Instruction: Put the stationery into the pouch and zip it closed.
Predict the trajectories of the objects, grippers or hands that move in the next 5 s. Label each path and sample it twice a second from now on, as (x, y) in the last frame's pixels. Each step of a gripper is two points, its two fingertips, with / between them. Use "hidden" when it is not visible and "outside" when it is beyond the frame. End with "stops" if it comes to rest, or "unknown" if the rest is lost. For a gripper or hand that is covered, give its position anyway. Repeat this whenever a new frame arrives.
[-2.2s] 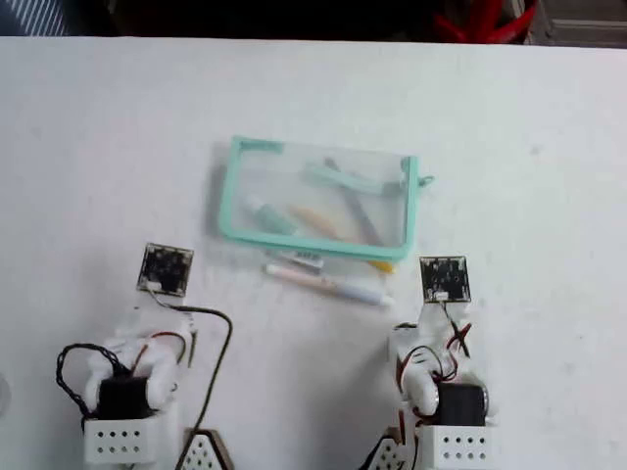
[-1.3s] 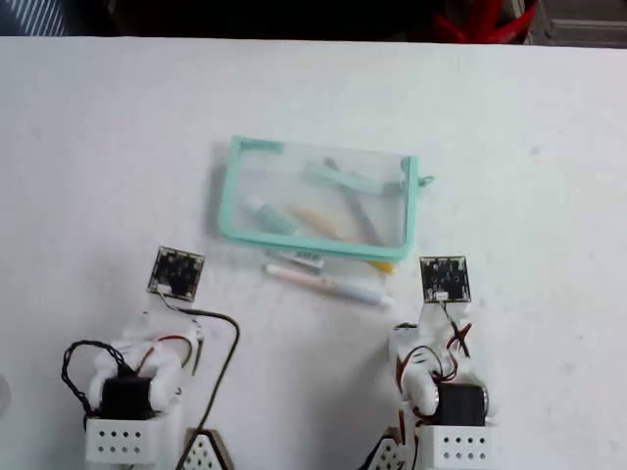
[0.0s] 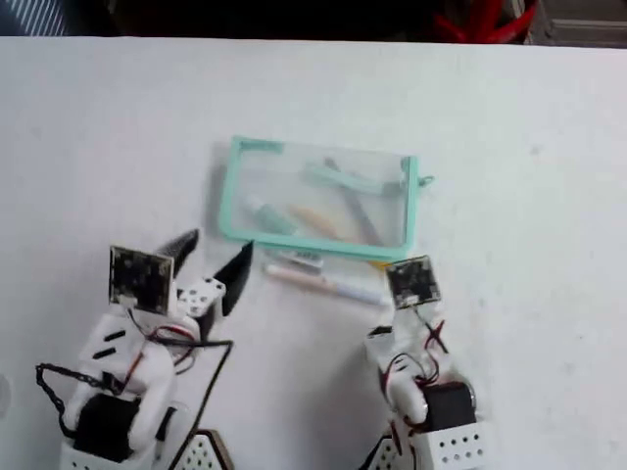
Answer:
left gripper: (198, 229)/(253, 241) (193, 211)/(251, 218) (191, 209)/(249, 213) (195, 216)/(243, 218) (214, 220)/(229, 221) (214, 220)/(229, 221) (214, 220)/(229, 221) (214, 218)/(229, 219) (214, 218)/(229, 219) (202, 222)/(250, 229) (167, 223)/(218, 233)
right gripper: (394, 323)/(409, 319) (374, 328)/(389, 322) (397, 309)/(412, 305) (435, 271)/(452, 271) (427, 222)/(452, 220) (423, 168)/(458, 176) (412, 164)/(436, 184) (410, 160)/(427, 174) (410, 155)/(421, 164) (409, 130)/(421, 134) (362, 100)/(375, 92)

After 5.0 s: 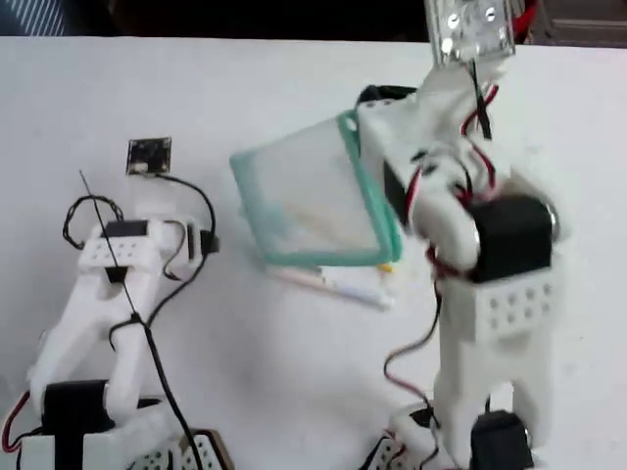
clear pouch with mint trim: (315, 199) (315, 235) (301, 278) (289, 310) (277, 333) (281, 338) (290, 322) (291, 306) (291, 292) (280, 268) (272, 256)
left gripper: (167, 223)/(218, 233) (137, 211)/(194, 221) (183, 257)/(253, 302) (206, 269)/(276, 332) (212, 259)/(276, 328) (240, 281)/(304, 356) (253, 293)/(276, 328) (254, 295)/(265, 316) (261, 287)/(270, 305) (253, 262)/(265, 281) (244, 250)/(257, 269)
right gripper: (362, 100)/(375, 92) (279, 137)/(291, 121) (280, 175)/(291, 166) (266, 212)/(277, 205) (243, 247)/(254, 240) (230, 266)/(243, 255) (253, 235)/(275, 219) (283, 231)/(322, 206) (278, 243)/(340, 205) (245, 242)/(288, 217) (236, 236)/(253, 226)

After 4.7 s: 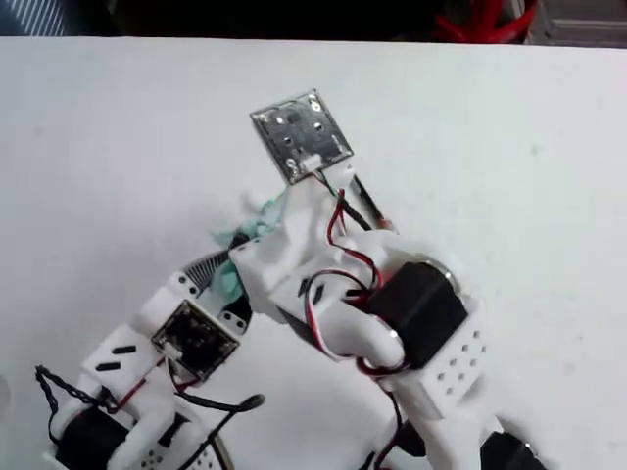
clear pouch with mint trim: (272, 257) (272, 255) (272, 250) (270, 238) (207, 219) (213, 213) (231, 217) (229, 223) (219, 223) stops
black marker with red cap: (368, 201) (368, 201) (368, 201) (368, 201) (368, 201) (368, 201) (368, 201) (372, 200) (384, 103) (276, 191) (247, 180)
left gripper: (244, 251)/(257, 269) (244, 250)/(257, 269) (246, 249)/(258, 267) (249, 249)/(260, 264) (181, 224)/(197, 226) (184, 214)/(203, 211) (204, 214)/(227, 212) (208, 212)/(236, 212) (198, 212)/(228, 211) (202, 214)/(233, 213) (204, 217)/(236, 218)
right gripper: (235, 236)/(257, 224) (236, 235)/(251, 227) (259, 215)/(269, 209) (303, 179)/(315, 172) (325, 174)/(354, 162) (340, 179)/(374, 168) (345, 191)/(376, 179) (362, 192)/(374, 186) (377, 101)/(391, 96) (246, 178)/(262, 162) (221, 167)/(238, 153)

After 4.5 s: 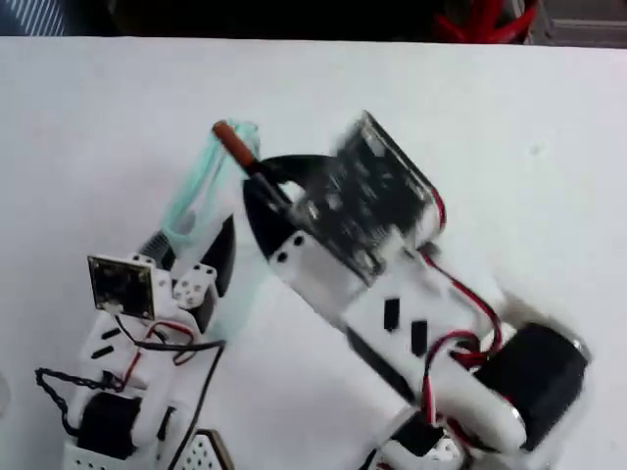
black marker with red cap: (276, 191) (247, 180) (217, 168) (200, 162) hidden hidden hidden hidden hidden hidden hidden
yellow pen: hidden hidden hidden hidden (341, 238) (341, 238) (341, 238) (341, 238) (347, 232) (364, 147) (306, 153)
left gripper: (202, 214)/(233, 213) (204, 217)/(236, 218) (206, 220)/(238, 223) (205, 220)/(238, 223) (193, 217)/(230, 217) (191, 215)/(228, 214) (191, 215)/(228, 214) (191, 215)/(228, 214) (191, 215)/(228, 214) (191, 215)/(228, 214) (208, 225)/(250, 231)
right gripper: (246, 178)/(262, 162) (221, 167)/(238, 153) (197, 156)/(214, 145) (201, 165)/(235, 139) (318, 128)/(377, 113) (343, 210)/(376, 188) (327, 239)/(353, 216) (319, 235)/(338, 215) (331, 225)/(342, 215) (356, 145)/(369, 135) (291, 153)/(316, 140)

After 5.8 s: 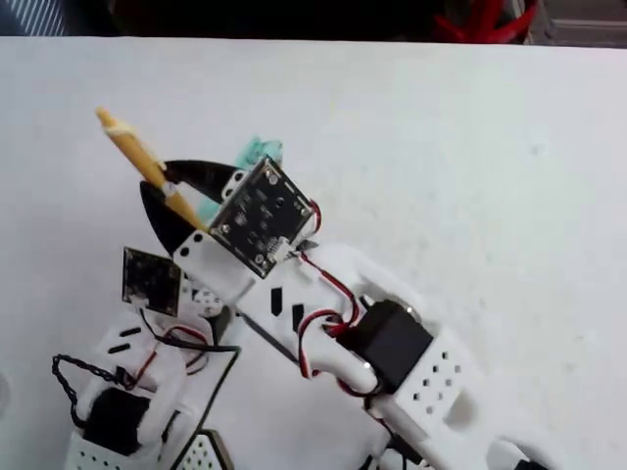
clear pouch with mint trim: (233, 233) (229, 233) (227, 232) (210, 230) (197, 230) (185, 231) (185, 231) (198, 232) (213, 231) (218, 232) (227, 235)
yellow pen: (161, 180) (205, 174) hidden hidden hidden (202, 269) (203, 269) (210, 269) (219, 269) hidden hidden
green and white glue stick: hidden hidden hidden hidden hidden hidden hidden hidden (265, 160) (235, 178) (216, 176)
left gripper: (218, 231)/(264, 241) (211, 229)/(258, 240) (209, 229)/(256, 239) (180, 222)/(226, 226) (160, 221)/(207, 218) (139, 220)/(188, 211) (139, 219)/(190, 210) (163, 219)/(215, 216) (189, 222)/(240, 224) (196, 225)/(247, 231) (208, 231)/(260, 243)
right gripper: (142, 181)/(164, 164) (194, 184)/(217, 170) (241, 157)/(307, 108) (292, 148)/(350, 119) (279, 184)/(320, 158) (265, 220)/(291, 196) (274, 198)/(290, 182) (275, 159)/(295, 143) (246, 167)/(274, 143) (209, 177)/(243, 149) (183, 168)/(214, 144)

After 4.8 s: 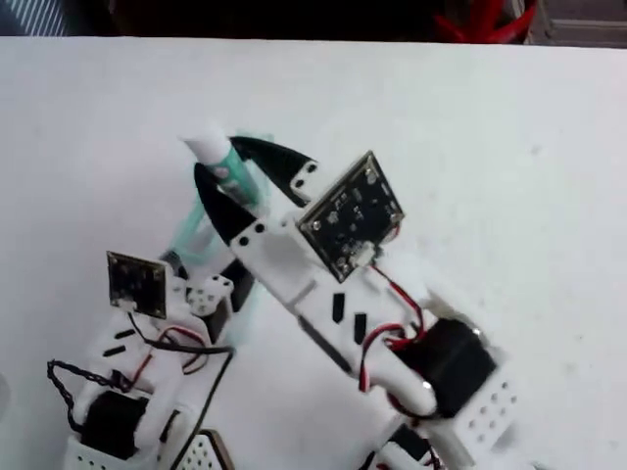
clear pouch with mint trim: (226, 234) (228, 236) (222, 236) (224, 235) (224, 234) (210, 229) (199, 226) (199, 226) (202, 227) (215, 232) (225, 236)
green and white glue stick: (231, 174) (192, 179) (190, 186) hidden (257, 241) (253, 248) (249, 253) (247, 254) (248, 254) (253, 254) hidden
small case with barcode label: hidden hidden hidden hidden (301, 249) (301, 249) (301, 249) hidden hidden (272, 185) (178, 192)
left gripper: (207, 230)/(258, 242) (211, 232)/(263, 246) (207, 233)/(259, 248) (205, 232)/(257, 244) (204, 231)/(257, 242) (177, 221)/(232, 225) (160, 215)/(216, 214) (160, 215)/(216, 214) (167, 217)/(223, 218) (193, 226)/(250, 234) (207, 232)/(263, 246)
right gripper: (197, 163)/(230, 138) (163, 176)/(189, 154) (162, 181)/(188, 161) (204, 196)/(246, 156) (295, 182)/(344, 156) (317, 219)/(357, 199) (292, 254)/(317, 234) (300, 244)/(315, 230) (310, 212)/(324, 198) (251, 189)/(270, 169) (152, 190)/(172, 164)

